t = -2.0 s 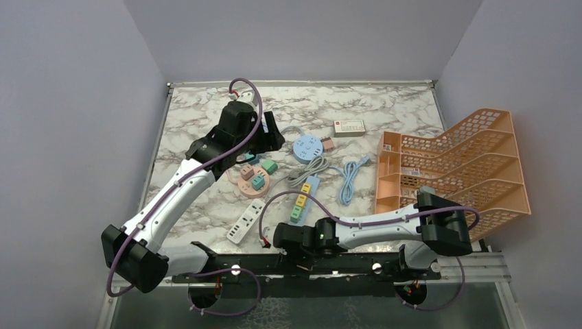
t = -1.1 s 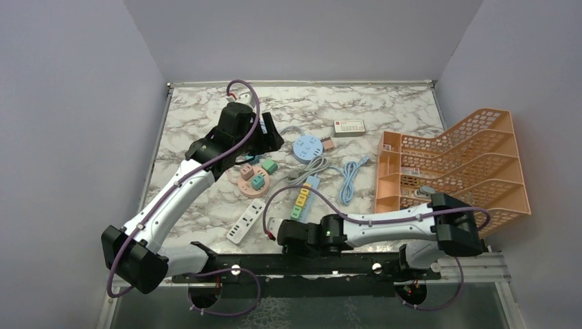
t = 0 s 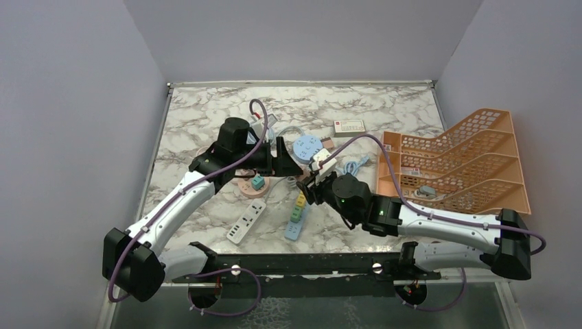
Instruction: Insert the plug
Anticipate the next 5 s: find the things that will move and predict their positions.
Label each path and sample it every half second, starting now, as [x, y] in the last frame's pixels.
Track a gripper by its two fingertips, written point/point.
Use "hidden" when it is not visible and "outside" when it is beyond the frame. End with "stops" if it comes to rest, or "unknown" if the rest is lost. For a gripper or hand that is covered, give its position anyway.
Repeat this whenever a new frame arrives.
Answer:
pink plug adapter A: [305, 175] [298, 173] [287, 180] [286, 195] hidden hidden hidden hidden hidden hidden hidden
robot's left gripper: [290, 171]/[303, 171] [295, 177]/[299, 177] [283, 177]/[288, 178] [283, 198]/[288, 199] [281, 217]/[288, 219] [281, 223]/[288, 225] [286, 222]/[292, 224] [286, 224]/[292, 226] [288, 228]/[295, 230] [288, 230]/[295, 232] [282, 227]/[300, 233]
robot's right gripper: [298, 181]/[309, 172] [290, 183]/[302, 172] [291, 188]/[308, 176] [310, 161]/[327, 163] [318, 165]/[334, 168] [320, 167]/[335, 171] [321, 168]/[336, 172] [325, 175]/[340, 178] [329, 174]/[344, 178] stops

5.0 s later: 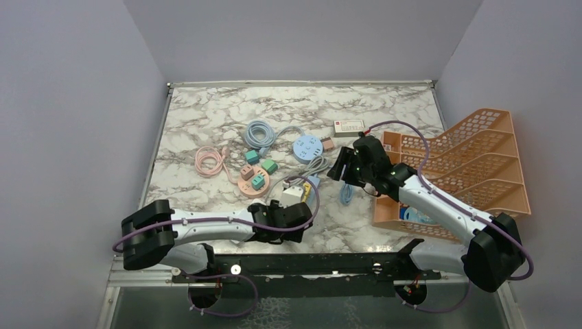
pink plug adapter B: [327, 144] [327, 144] [327, 144] [327, 144] hidden [327, 144] [321, 131] [313, 129] [312, 127] [309, 128] hidden
robot's left gripper: [283, 228]/[300, 233] [292, 203]/[313, 208] [276, 152]/[297, 152] [271, 135]/[291, 133] [272, 130]/[291, 128] [275, 131]/[294, 130] [281, 134]/[299, 132] [298, 137]/[315, 135] [308, 130]/[317, 129] [306, 137]/[310, 136] [274, 152]/[278, 152]
robot's right gripper: [330, 173]/[344, 177] [332, 170]/[347, 174] [330, 146]/[346, 148] [324, 145]/[338, 144] [325, 147]/[338, 146] [323, 143]/[333, 141] [315, 120]/[325, 124] [311, 122]/[317, 131] [309, 122]/[313, 133] [311, 118]/[322, 135] [324, 113]/[338, 127]

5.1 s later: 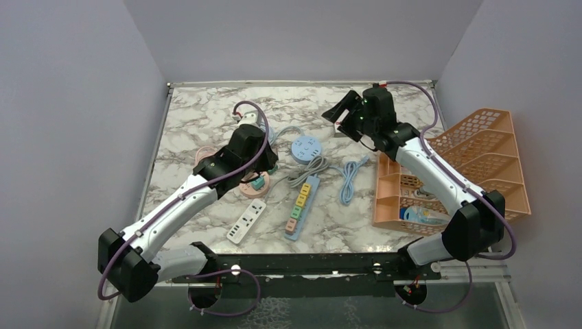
robot's left gripper: [271, 158]/[276, 158] [275, 183]/[279, 184] [262, 200]/[266, 201] [257, 204]/[261, 206] [259, 206]/[263, 208] [260, 207]/[264, 209] [260, 209]/[264, 210] [262, 191]/[277, 195] [252, 147]/[272, 147] [247, 130]/[266, 126] [247, 130]/[267, 125]
robot's right gripper: [325, 115]/[339, 127] [327, 124]/[342, 135] [327, 126]/[342, 136] [327, 127]/[342, 137] [327, 127]/[341, 137] [327, 127]/[341, 138] [327, 128]/[341, 138] [327, 132]/[343, 140] [300, 148]/[316, 147] [268, 157]/[281, 150] [266, 168]/[277, 162]

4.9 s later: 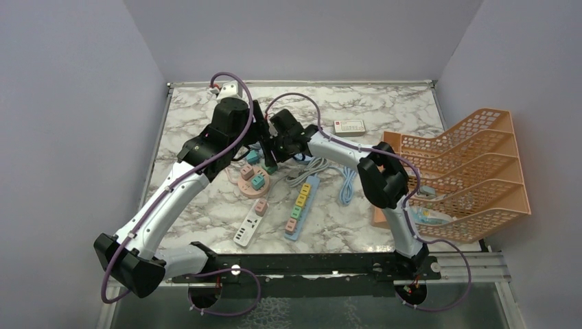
green plug adapter: [269, 166] hidden hidden [285, 134] [297, 121] hidden hidden hidden [304, 122] [318, 129] [320, 127]
robot's left gripper: [247, 129]/[267, 124] [248, 129]/[268, 125] [246, 129]/[266, 124] [254, 129]/[273, 121] [273, 133]/[288, 129] [297, 128]/[312, 127] [290, 122]/[303, 119] [291, 120]/[297, 119] [302, 127]/[307, 128] [316, 134]/[319, 135] [316, 128]/[318, 130]
robot's right gripper: [266, 166]/[277, 159] [266, 172]/[277, 164] [272, 167]/[281, 161] [282, 140]/[292, 136] [294, 115]/[303, 120] [290, 116]/[297, 126] [288, 115]/[294, 126] [286, 114]/[298, 130] [315, 119]/[324, 118] [320, 132]/[321, 128] [322, 129]/[320, 124]

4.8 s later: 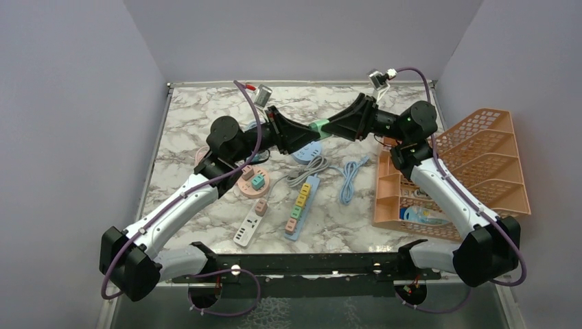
green plug adapter: [320, 128] [318, 125] [309, 110] [316, 119] [308, 132] [311, 135] [313, 137] hidden hidden hidden [306, 140]
robot's left gripper: [316, 129]/[319, 132] [315, 125]/[317, 128] [282, 131]/[297, 130] [251, 141]/[271, 135] [245, 139]/[264, 132] [245, 141]/[263, 133] [244, 143]/[262, 136] [247, 139]/[265, 131] [246, 137]/[264, 130] [242, 141]/[260, 134] [241, 147]/[260, 139]
robot's right gripper: [322, 127]/[321, 124] [321, 126]/[320, 124] [313, 111]/[315, 108] [316, 121]/[321, 117] [308, 132]/[313, 128] [312, 134]/[317, 130] [310, 139]/[314, 134] [309, 140]/[313, 136] [308, 144]/[313, 140] [306, 146]/[311, 142] [303, 141]/[309, 137]

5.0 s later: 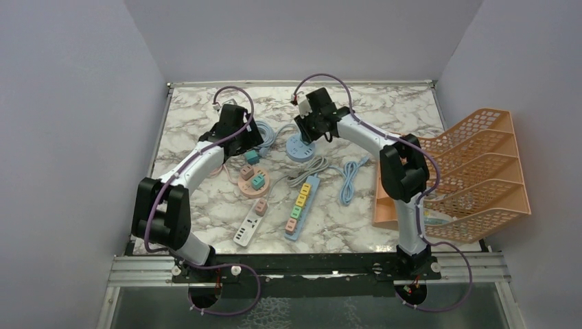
teal plug adapter: [252, 157] [252, 157] [252, 157] hidden hidden [276, 125] [288, 125] [288, 126] [288, 127] [287, 125] [295, 134]
robot's left gripper: [241, 147]/[260, 139] [241, 151]/[260, 143] [246, 160]/[257, 156] [248, 160]/[256, 157] [248, 150]/[255, 149] [275, 131]/[280, 132] [292, 131]/[293, 135] [292, 134]/[293, 138] [293, 135]/[294, 139] [285, 130]/[292, 138] [241, 138]/[259, 136]
robot's right gripper: [303, 141]/[309, 137] [297, 134]/[313, 125] [300, 132]/[313, 127] [301, 135]/[313, 130] [299, 134]/[311, 129] [292, 120]/[303, 113] [292, 129]/[295, 120] [289, 133]/[289, 129] [287, 130]/[286, 128] [286, 124]/[288, 122] [295, 130]/[300, 128]

